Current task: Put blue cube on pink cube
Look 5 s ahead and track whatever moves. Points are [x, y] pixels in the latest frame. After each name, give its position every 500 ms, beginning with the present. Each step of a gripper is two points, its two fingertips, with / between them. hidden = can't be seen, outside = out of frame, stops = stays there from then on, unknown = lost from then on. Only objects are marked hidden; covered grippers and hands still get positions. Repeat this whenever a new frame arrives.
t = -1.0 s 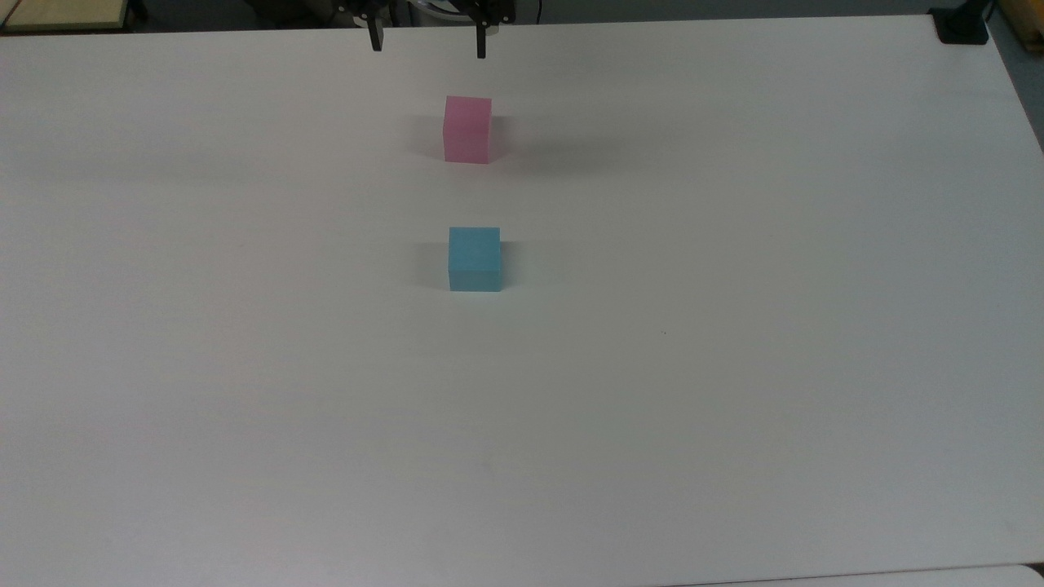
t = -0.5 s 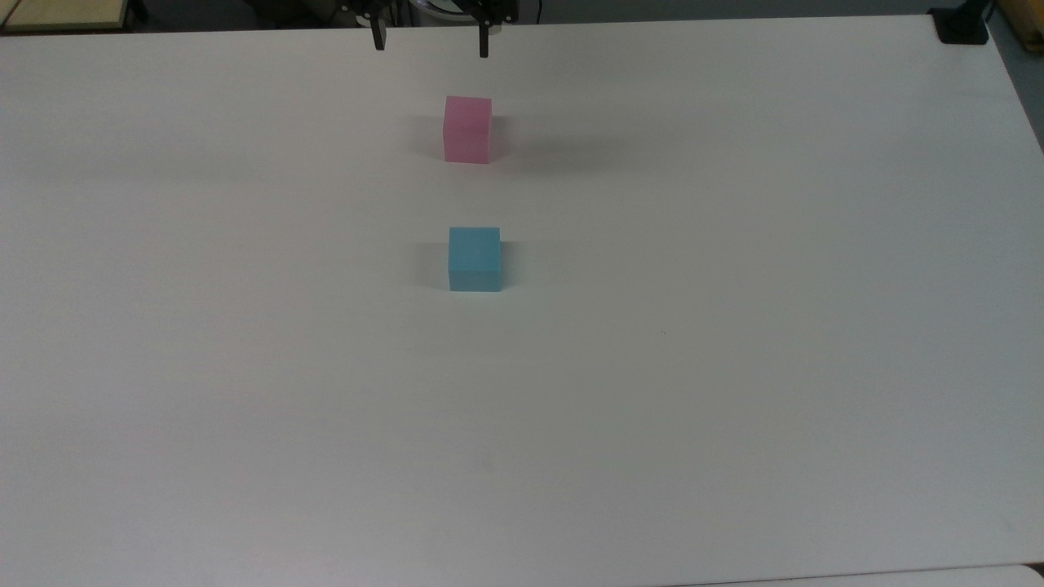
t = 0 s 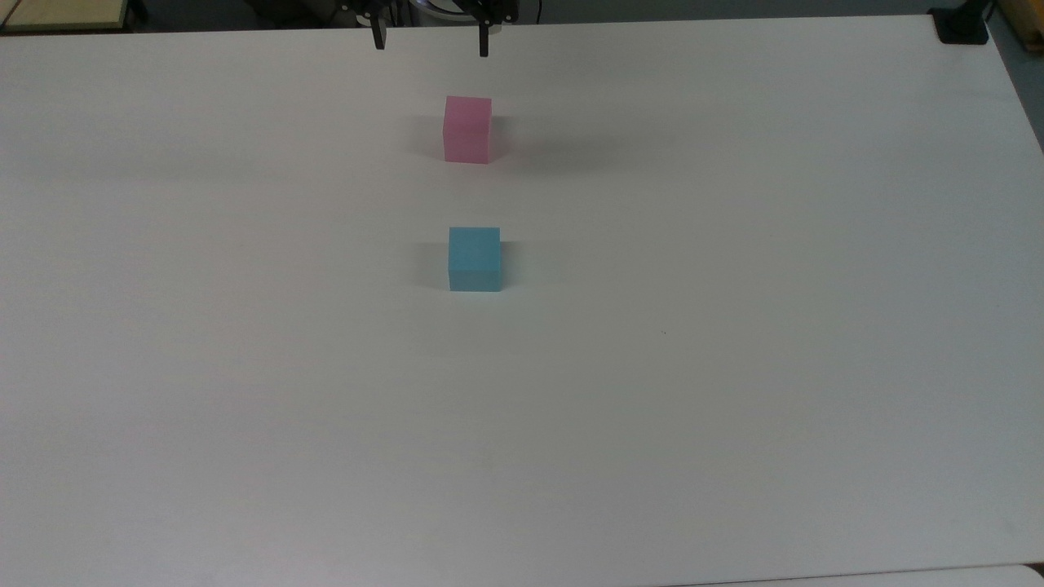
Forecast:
blue cube: [475, 259] [475, 259] [475, 259] [475, 259] [475, 259] [475, 259] [474, 260] [472, 261] [457, 206] [407, 133] [396, 69]
gripper: [385, 48]/[478, 54] [389, 65]/[480, 72] [402, 115]/[489, 121] [432, 191]/[511, 194] [440, 231]/[514, 233] [436, 252]/[507, 255] [442, 259]/[509, 261] [447, 268]/[495, 269] [441, 233]/[492, 236] [368, 121]/[429, 128] [362, 85]/[425, 90]

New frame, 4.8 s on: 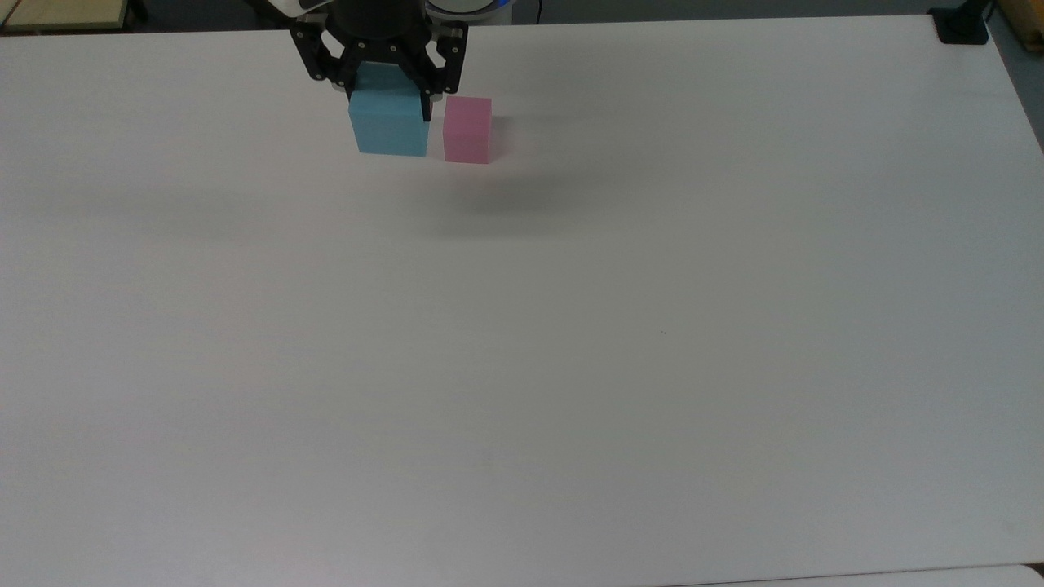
blue cube: [390, 108] [406, 8] [463, 1] [474, 0] [468, 45] [462, 84] [461, 95] stops
gripper: [360, 111]/[422, 117] [378, 16]/[438, 18] outside outside [451, 56]/[499, 58] [441, 97]/[486, 101] [441, 101]/[485, 106] [438, 102]/[492, 109] [419, 66]/[490, 78] outside [400, 10]/[488, 21]

